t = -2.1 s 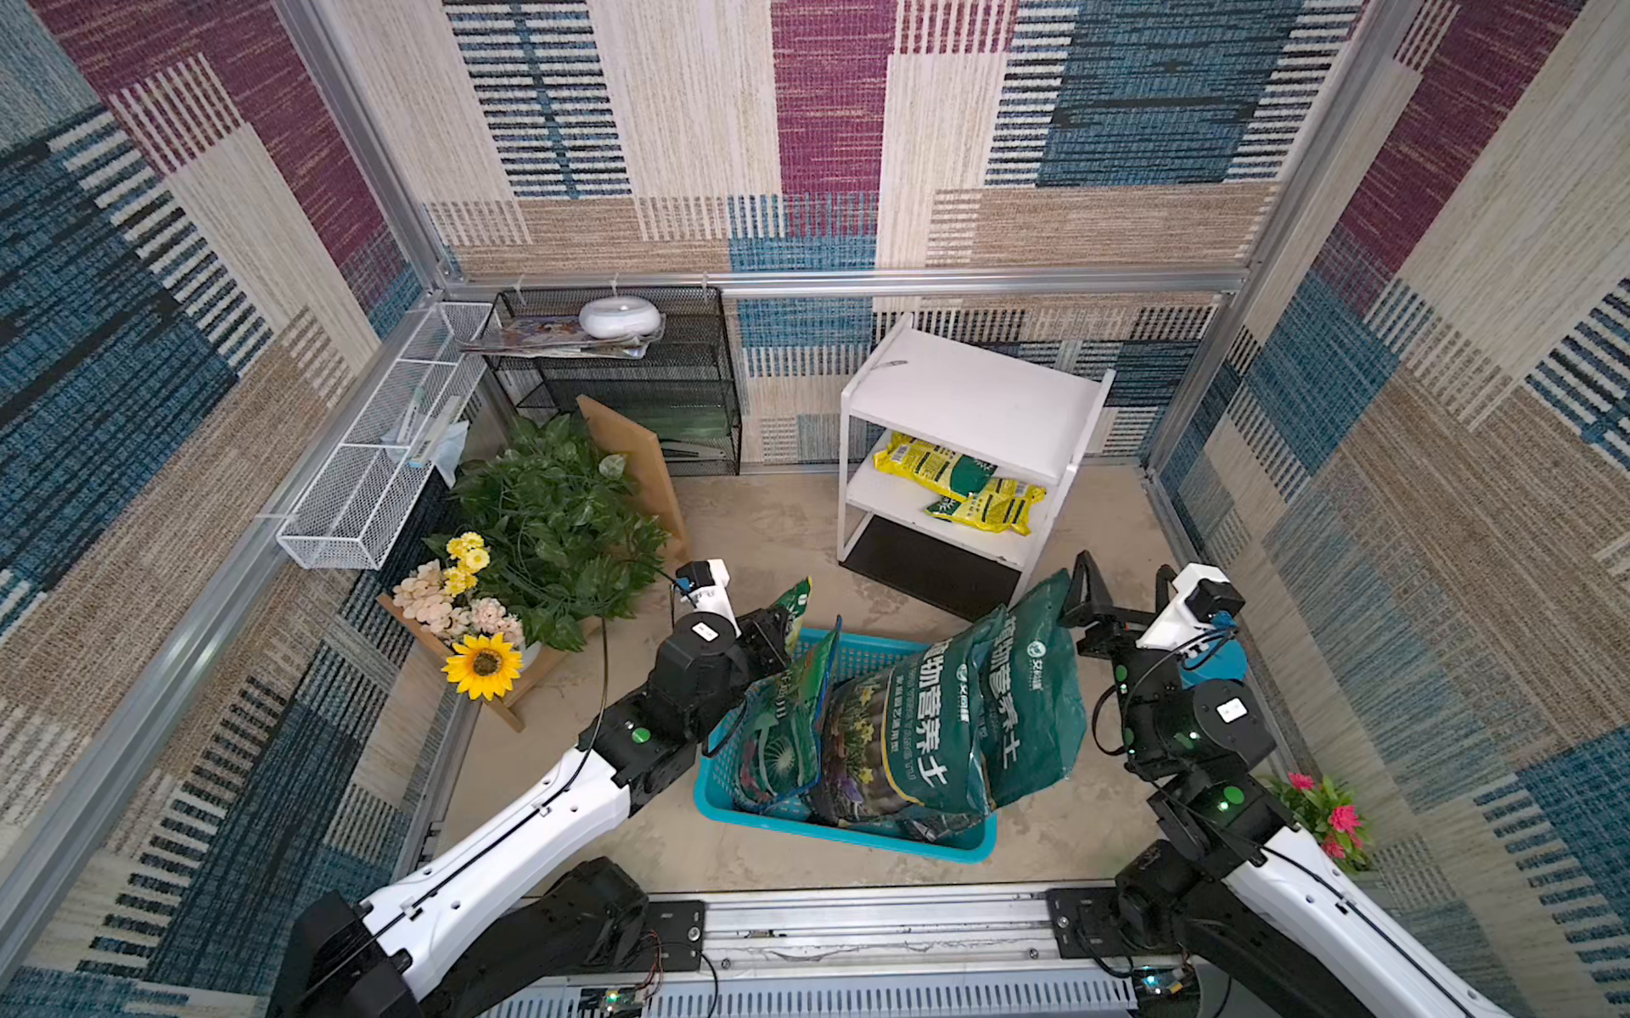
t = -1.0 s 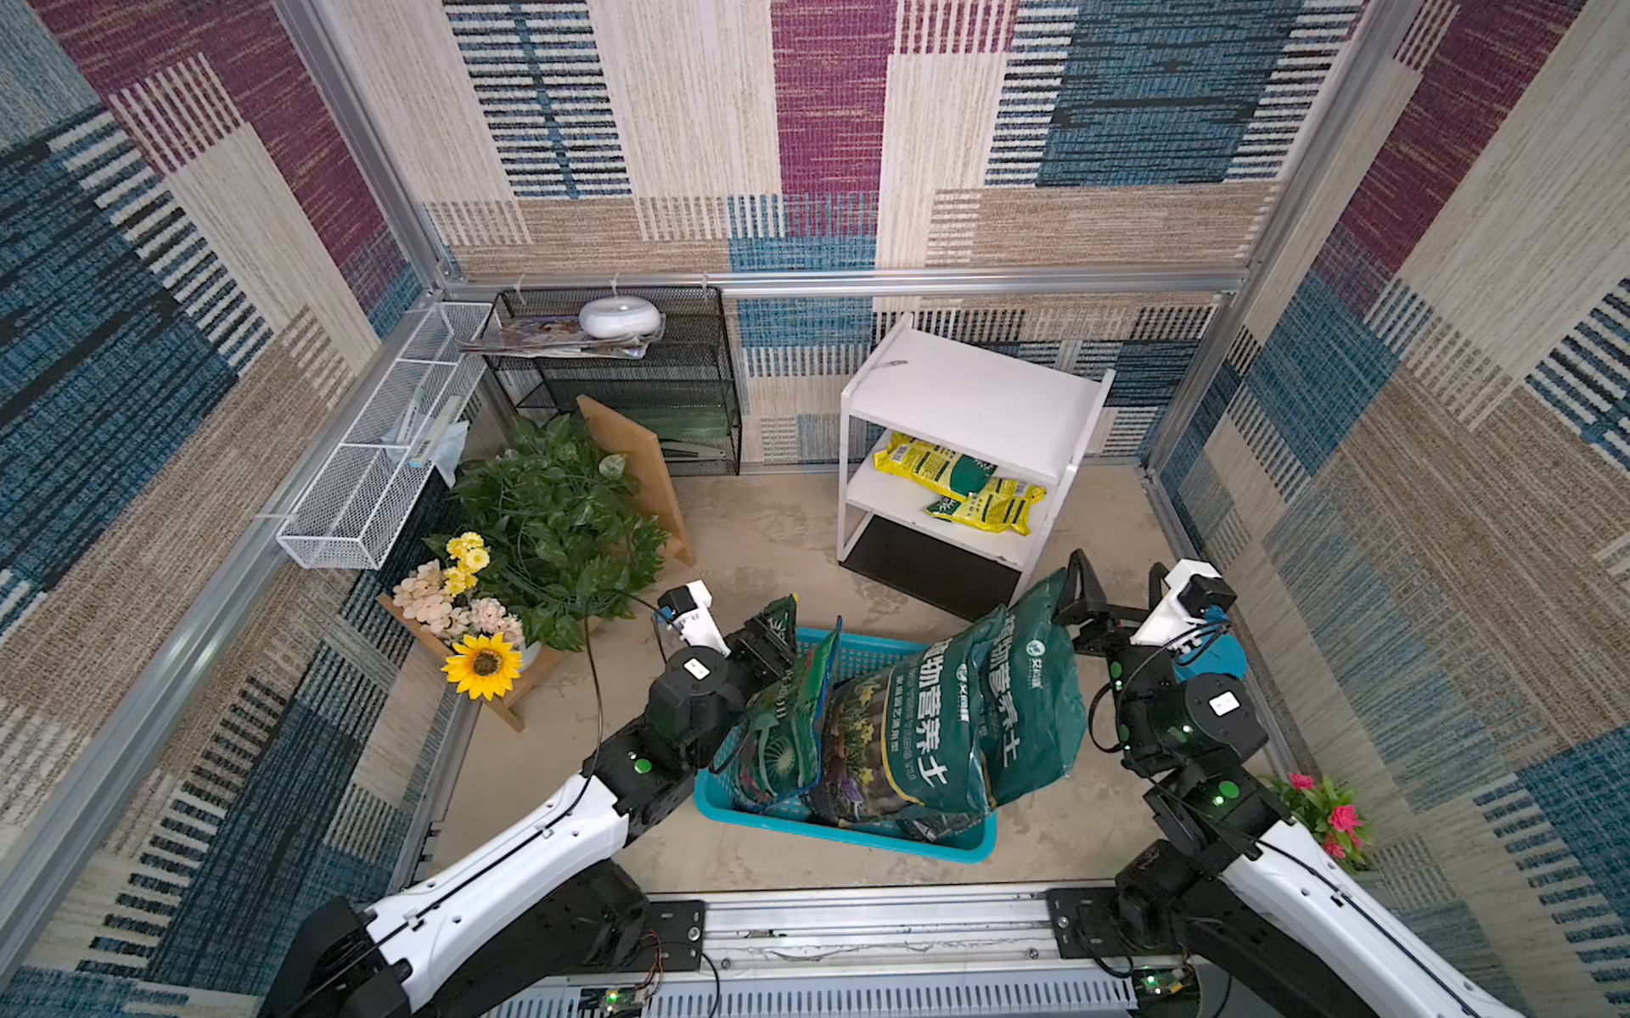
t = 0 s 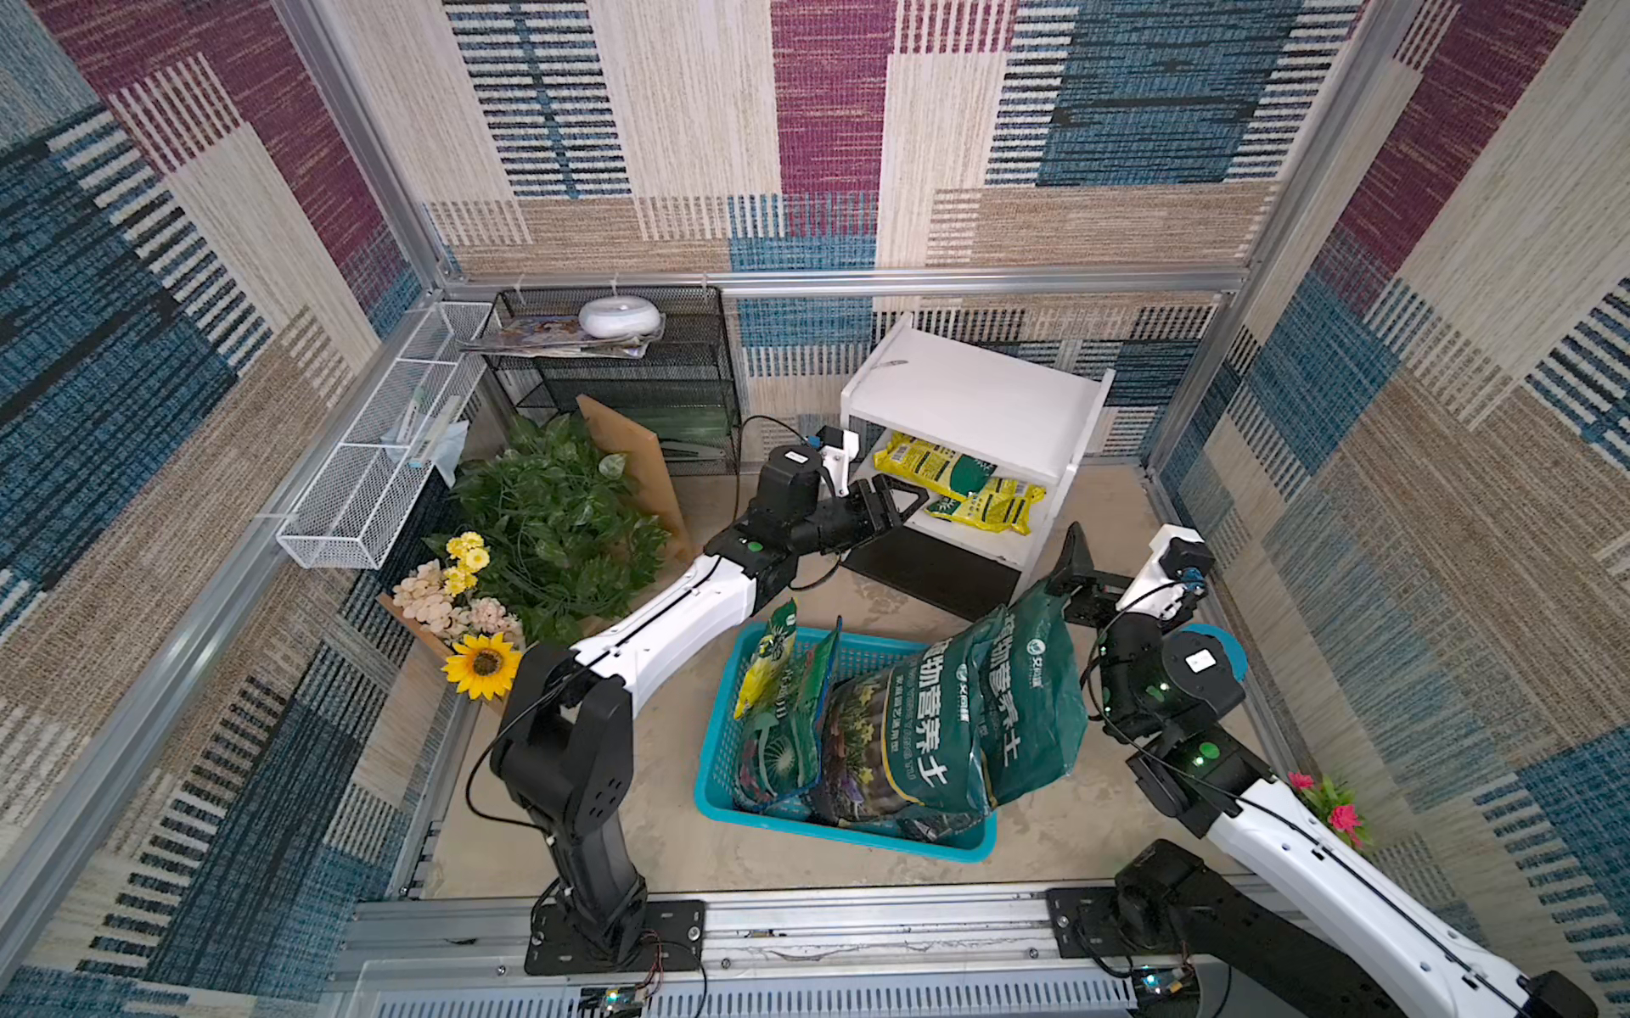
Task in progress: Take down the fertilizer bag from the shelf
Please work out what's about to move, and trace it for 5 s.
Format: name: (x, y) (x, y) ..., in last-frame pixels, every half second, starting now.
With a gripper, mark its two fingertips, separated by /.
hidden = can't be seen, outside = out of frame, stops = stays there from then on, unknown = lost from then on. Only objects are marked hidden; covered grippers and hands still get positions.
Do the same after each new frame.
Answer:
small yellow and green fertilizer bag: (986, 504) (985, 504) (981, 501) (981, 501) (981, 501) (958, 509) (915, 528) (833, 582) (748, 653) (749, 695) (751, 715)
robot's left gripper: (899, 513)/(928, 496) (924, 509)/(948, 486) (921, 510)/(941, 489) (923, 511)/(945, 491) (940, 509)/(944, 505) (923, 513)/(926, 511) (905, 513)/(908, 512) (808, 552)/(812, 552) (728, 642)/(732, 644) (745, 680)/(749, 683) (764, 702)/(767, 705)

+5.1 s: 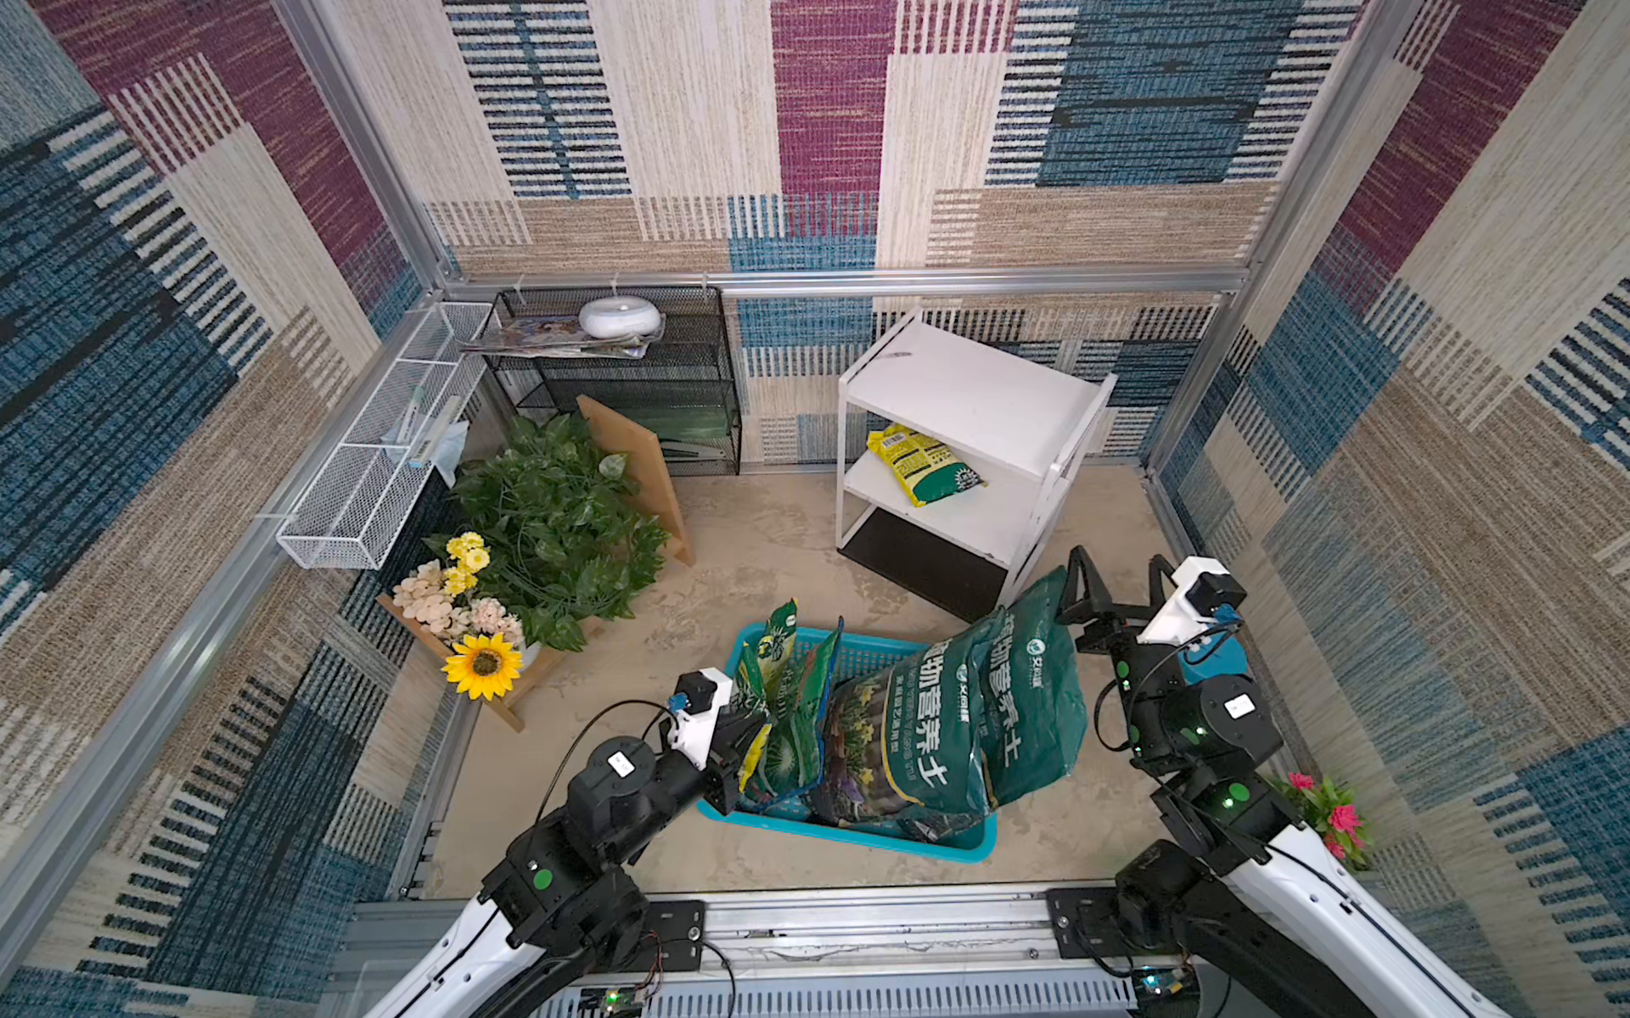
small yellow and green fertilizer bag: (925, 466) (925, 466) (925, 466) (925, 466) (925, 466) (925, 466) (925, 466) (925, 466) (923, 467) (913, 483) (877, 521)
robot's left gripper: (761, 715)/(765, 717) (767, 732)/(770, 735) (712, 693)/(753, 706) (827, 601)/(872, 606) (905, 531)/(934, 511) (929, 522)/(955, 495) (932, 520)/(955, 492) (931, 516)/(950, 488) (922, 504)/(926, 498) (910, 493)/(912, 491) (862, 504)/(864, 503)

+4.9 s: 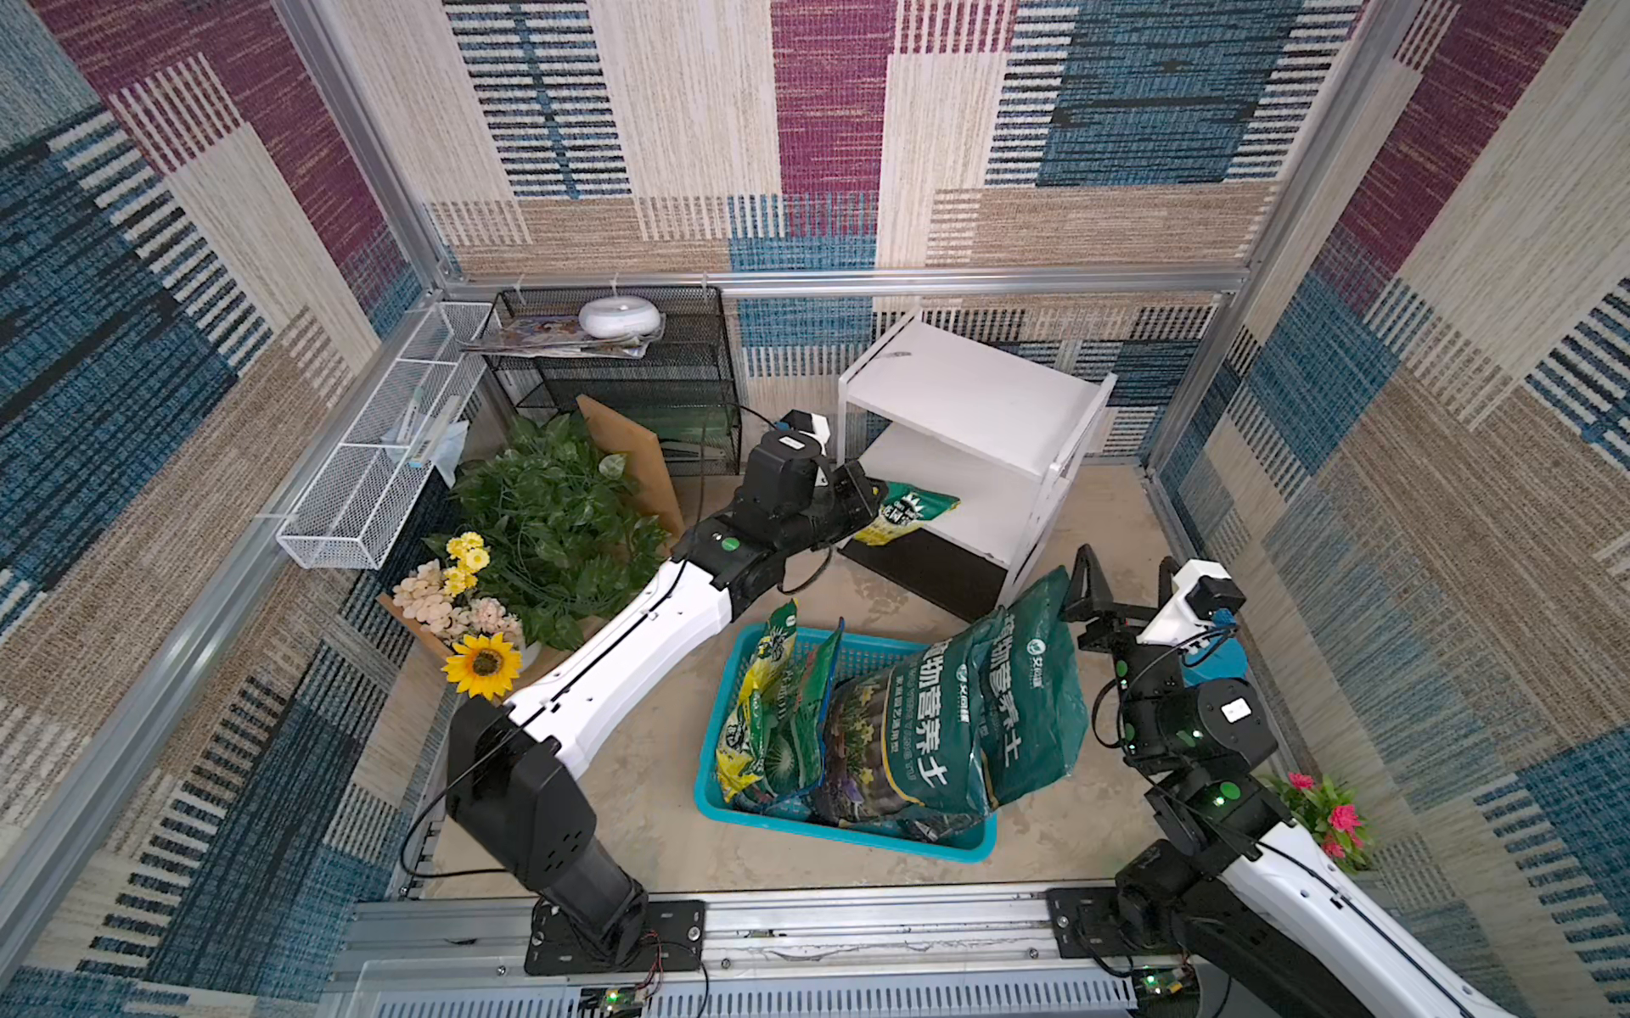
small yellow and green fertilizer bag: (896, 509) (825, 552) (812, 626) (800, 644) (807, 634) (823, 641) (823, 641) (818, 647) (805, 663) stops
robot's left gripper: (883, 488)/(885, 487) (802, 534)/(805, 534) (794, 597)/(797, 598) (783, 618)/(785, 617) (788, 604)/(790, 603) (808, 622)/(809, 621) (814, 621)/(815, 619) (817, 631)/(818, 629) (790, 663)/(791, 661) (793, 604)/(842, 578) (673, 564)/(743, 548)
robot's right gripper: (1084, 547)/(1163, 559) (1081, 547)/(1160, 559) (1080, 549)/(1158, 560) (1078, 551)/(1156, 561) (1079, 552)/(1156, 561) (1081, 552)/(1158, 561) (1080, 554)/(1157, 562) (1078, 556)/(1154, 564) (1066, 557)/(1141, 563) (1079, 550)/(1156, 562) (1168, 551)/(1244, 592)

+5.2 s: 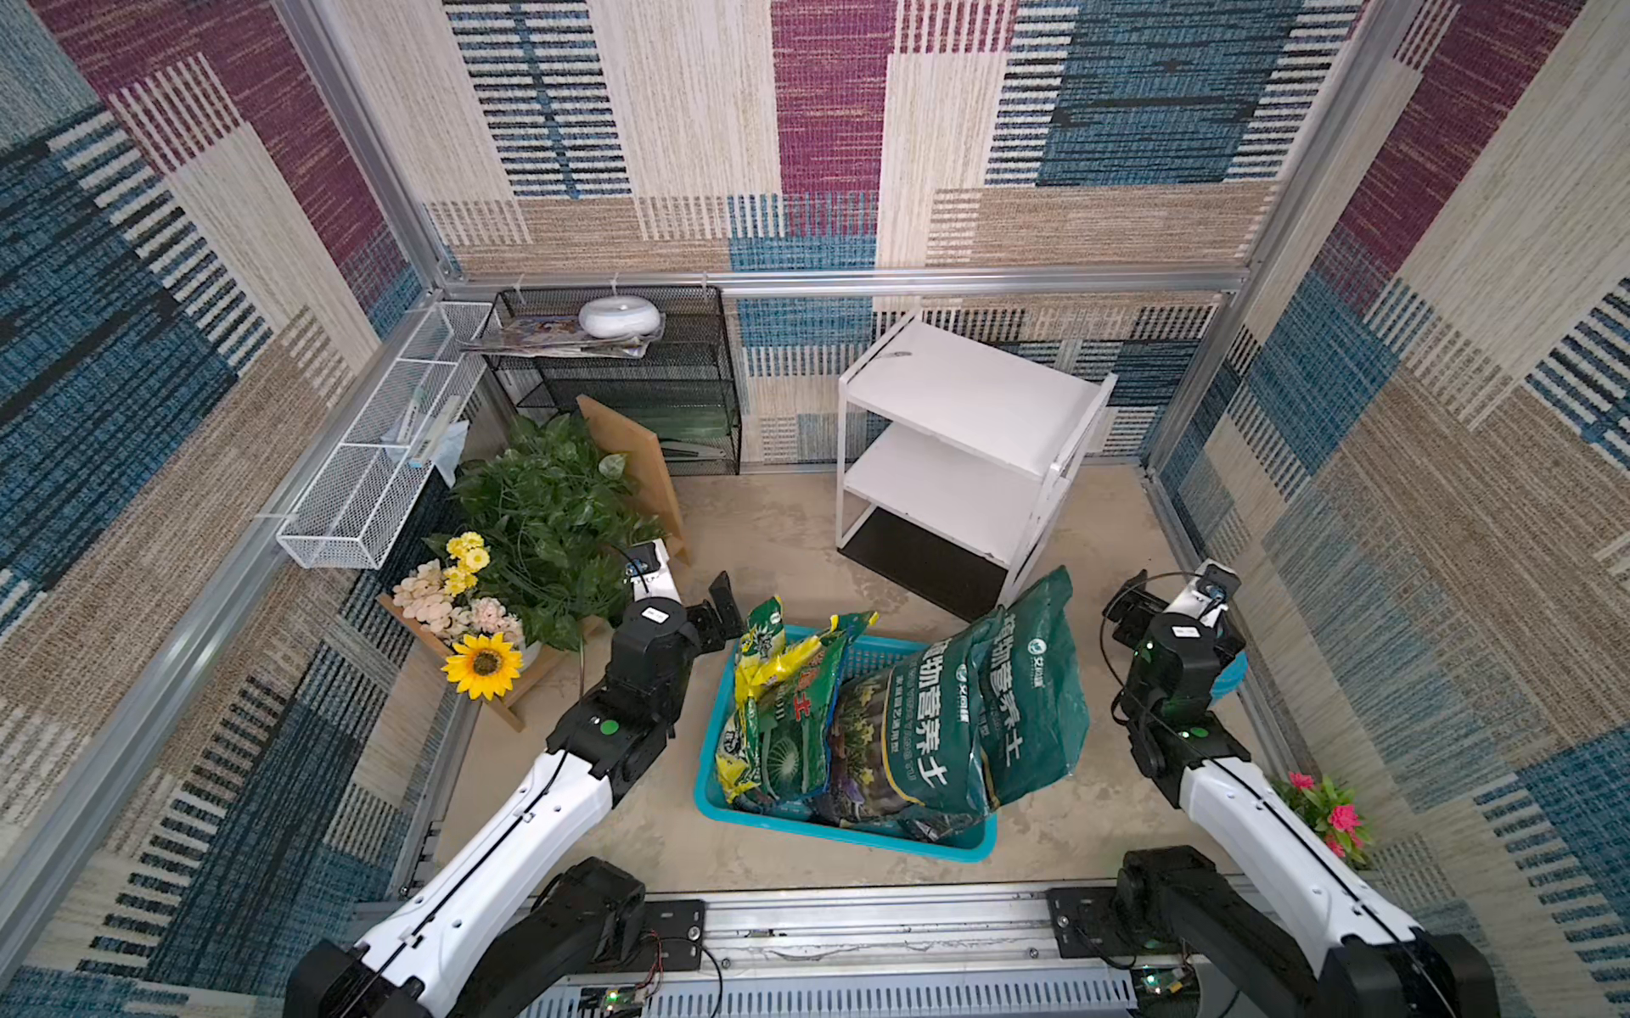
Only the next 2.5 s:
robot's left gripper: (655, 591)/(725, 577) (612, 640)/(682, 626) (594, 629)/(661, 615) (600, 634)/(662, 622) (609, 619)/(670, 610) (609, 619)/(670, 610)
robot's right gripper: (1146, 574)/(1219, 612) (1134, 626)/(1205, 662) (1100, 602)/(1172, 623) (1077, 575)/(1147, 588) (1064, 596)/(1132, 601) (1062, 593)/(1129, 597)

